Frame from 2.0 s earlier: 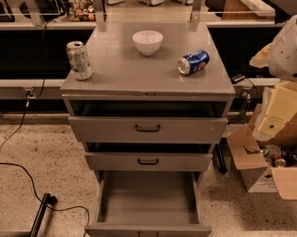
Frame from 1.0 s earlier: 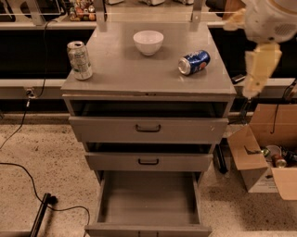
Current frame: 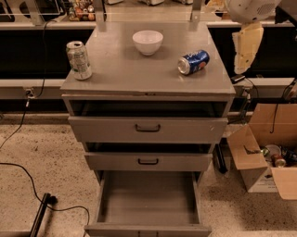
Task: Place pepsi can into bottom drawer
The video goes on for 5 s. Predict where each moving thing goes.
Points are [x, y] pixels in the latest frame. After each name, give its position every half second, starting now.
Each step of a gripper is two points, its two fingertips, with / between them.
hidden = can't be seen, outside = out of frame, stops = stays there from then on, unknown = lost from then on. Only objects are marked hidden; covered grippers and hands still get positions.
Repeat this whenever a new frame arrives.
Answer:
blue pepsi can: [194, 62] [194, 62] [194, 62] [194, 62] [194, 62] [194, 62] [194, 62] [196, 63] [201, 58] [215, 46] [225, 38]
robot gripper with yellow fingers: [205, 6]/[239, 72] [196, 16]/[233, 72] [192, 23]/[230, 72] [187, 30]/[224, 72] [179, 37]/[214, 75] [174, 44]/[206, 78] [176, 52]/[202, 81] [181, 57]/[197, 78] [187, 53]/[199, 72] [198, 40]/[206, 59] [206, 32]/[210, 49]

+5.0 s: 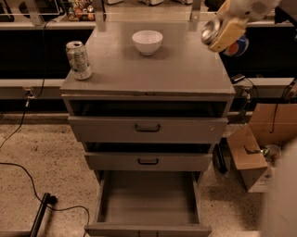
blue pepsi can: [225, 38] [241, 35] [248, 54] [223, 67] [194, 91] [172, 127] [163, 153] [162, 158] [162, 166] [162, 174] [161, 186]
robot gripper with yellow fingers: [206, 32]/[210, 49] [218, 29]/[220, 45] [225, 46]/[226, 62] [205, 57]/[204, 73] [180, 80]/[177, 96] [158, 118]/[156, 133] [150, 144]/[148, 158] [148, 151]/[147, 164] [148, 160]/[148, 172] [148, 169]/[149, 181] [148, 182]/[149, 193]

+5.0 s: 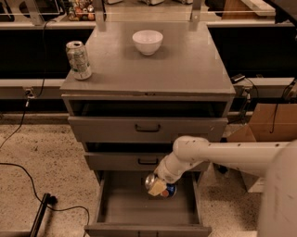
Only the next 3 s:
blue pepsi can: [161, 186] [162, 198] [165, 203] [167, 203] [169, 203] stops
robot gripper with yellow fingers: [148, 182]/[149, 193] [150, 194]/[151, 205] [155, 200]/[156, 211] [157, 199]/[158, 210] [159, 199]/[161, 210] [160, 200]/[161, 211] [161, 200]/[162, 212]

